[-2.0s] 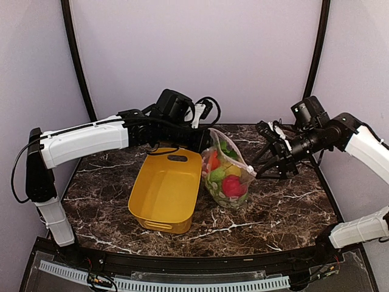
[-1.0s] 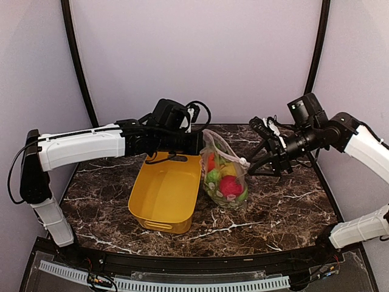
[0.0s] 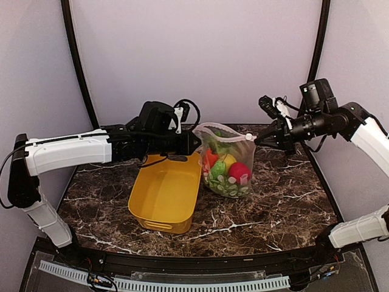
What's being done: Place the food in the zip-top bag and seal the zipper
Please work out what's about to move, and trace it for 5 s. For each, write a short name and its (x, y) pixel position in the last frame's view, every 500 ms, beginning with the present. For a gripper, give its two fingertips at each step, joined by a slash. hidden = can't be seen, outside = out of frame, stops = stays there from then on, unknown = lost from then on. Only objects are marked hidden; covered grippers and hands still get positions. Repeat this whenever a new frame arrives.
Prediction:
clear zip-top bag of toy food: (226, 160) (233, 159) (234, 162) (234, 164) (235, 167) (235, 167) (234, 168) (232, 167) (232, 166) (233, 167) (234, 169)
robot's left gripper: (197, 143)/(201, 143) (203, 153)/(204, 153) (197, 138)/(212, 156) (245, 106)/(260, 134) (250, 135)/(255, 149) (249, 141)/(249, 142) stops
robot's right gripper: (256, 142)/(256, 141) (268, 126)/(268, 126) (269, 130)/(269, 130) (269, 129)/(269, 129) (271, 131)/(271, 131) (266, 141)/(264, 134) (260, 138)/(260, 132) (263, 137)/(263, 129) (259, 135)/(258, 131) (261, 133)/(261, 131) (265, 137)/(264, 129)

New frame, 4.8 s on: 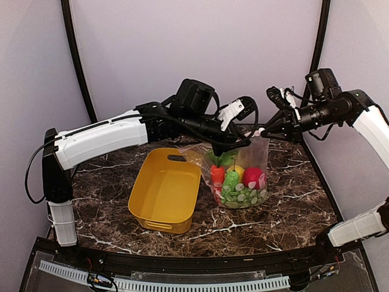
clear zip-top bag of toy food: (234, 169) (234, 169) (233, 169) (232, 170) (234, 170) (245, 169) (255, 164) (260, 159) (261, 159) (264, 165) (264, 171)
robot's left gripper: (248, 143)/(249, 143) (247, 142)/(247, 143) (247, 138)/(251, 146) (258, 126)/(262, 135) (261, 133)/(263, 137) (262, 131)/(263, 133) (235, 142)/(236, 144) (223, 152)/(224, 154) (223, 149)/(224, 151) (230, 144)/(231, 146) (233, 141)/(234, 142)
robot's right gripper: (263, 134)/(262, 131) (264, 141)/(264, 136) (263, 137)/(263, 137) (263, 140)/(263, 139) (263, 140)/(263, 140) (269, 133)/(269, 132) (292, 121)/(292, 121) (294, 121)/(294, 121) (294, 120)/(294, 120) (290, 123)/(291, 114) (264, 143)/(262, 127)

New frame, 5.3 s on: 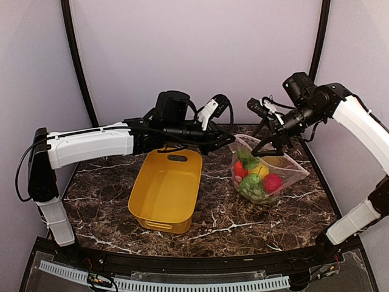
clear zip-top bag of toy food: (264, 170) (256, 171) (252, 171) (247, 176) (247, 176) (246, 178) stops
robot's left gripper: (232, 138)/(233, 139) (228, 137)/(230, 138) (216, 140)/(222, 147) (215, 142)/(219, 149) (213, 139)/(216, 144) (218, 142)/(218, 143) (220, 144)/(220, 145) (219, 145)/(220, 145) (219, 142)/(221, 146) (225, 146)/(225, 147) (224, 146)/(225, 146)
robot's right gripper: (253, 154)/(252, 140) (247, 154)/(248, 149) (247, 146)/(247, 145) (247, 149)/(247, 149) (246, 151)/(246, 151) (246, 151)/(245, 150) (226, 145)/(224, 136) (222, 143)/(221, 138) (223, 143)/(223, 141) (224, 145)/(223, 138) (226, 139)/(225, 137)

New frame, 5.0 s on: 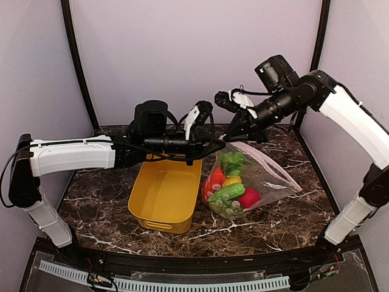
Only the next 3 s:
clear zip-top bag of toy food: (246, 180) (245, 175) (243, 170) (240, 167) (242, 155) (245, 158) (243, 182)
robot's left gripper: (224, 146)/(225, 146) (219, 141)/(220, 141) (217, 137)/(217, 137) (210, 138)/(210, 138) (215, 125)/(216, 126) (211, 131)/(216, 136) (170, 114)/(190, 130)
robot's right gripper: (225, 139)/(225, 137) (238, 138)/(238, 137) (262, 137)/(262, 136) (286, 140)/(287, 139) (287, 131)/(287, 129) (286, 141)/(287, 135) (286, 130)/(296, 113)

